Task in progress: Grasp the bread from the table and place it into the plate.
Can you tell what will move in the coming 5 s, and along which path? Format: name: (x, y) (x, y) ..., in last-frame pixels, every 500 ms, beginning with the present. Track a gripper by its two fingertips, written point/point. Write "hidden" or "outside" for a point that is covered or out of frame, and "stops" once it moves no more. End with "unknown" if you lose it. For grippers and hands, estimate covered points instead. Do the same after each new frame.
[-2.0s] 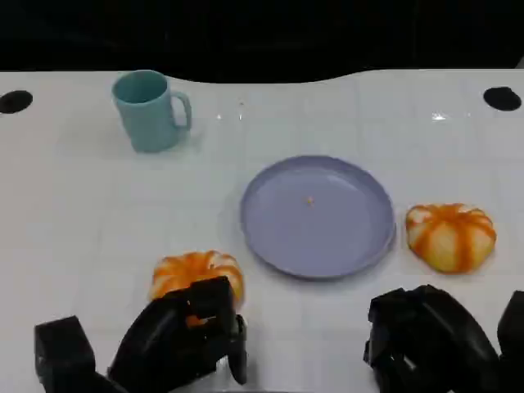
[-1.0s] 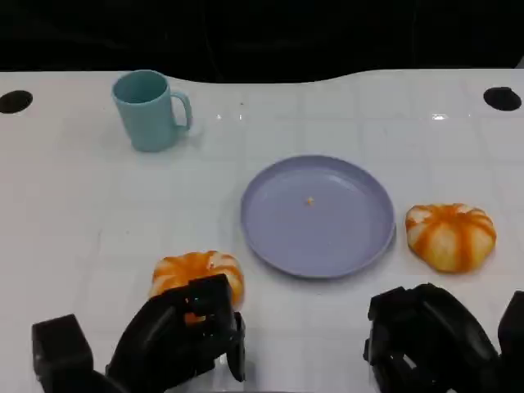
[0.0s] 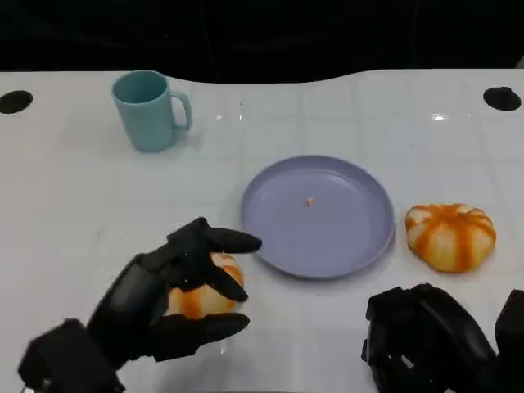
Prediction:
round orange-striped bread: (197, 290) (197, 290) (197, 290) (197, 290) (197, 290) (197, 290) (197, 289) (197, 284) (197, 277) (199, 263) (198, 246)
left black gripper: (248, 320)/(261, 243) (234, 324)/(247, 231) (219, 328)/(235, 226) (202, 330)/(231, 242) (198, 330)/(233, 246) (203, 331)/(228, 251) (199, 329)/(220, 255) (198, 323)/(217, 255) (199, 316)/(217, 256) (205, 305)/(222, 249) (206, 286)/(222, 233)

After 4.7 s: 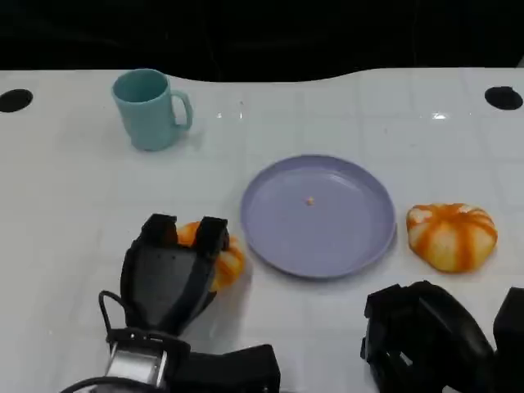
round orange-striped bread: (200, 257) (196, 238) (211, 219) (253, 199) (288, 184) (297, 192) (306, 201) (317, 220) stops
left black gripper: (207, 300)/(224, 245) (205, 277)/(220, 225) (220, 256)/(235, 205) (260, 237)/(277, 186) (292, 223)/(312, 171) (297, 233)/(321, 172) (302, 242)/(330, 174) (311, 242)/(331, 162) (310, 247)/(323, 159) (288, 277)/(302, 204) (262, 312)/(278, 259)
right black gripper: (363, 356)/(371, 327) (363, 361)/(371, 331) (363, 364)/(371, 335) stops

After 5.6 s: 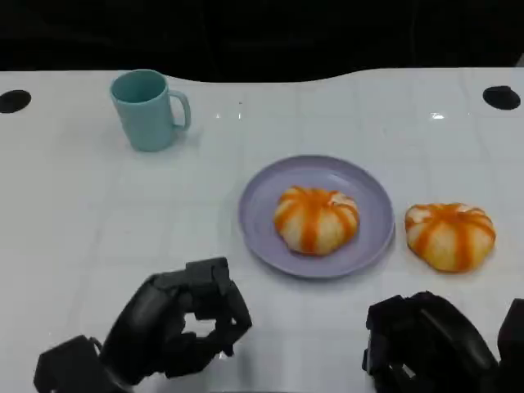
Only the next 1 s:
left black gripper: (230, 355)/(249, 325) (229, 373)/(235, 335) (234, 374)/(236, 333)

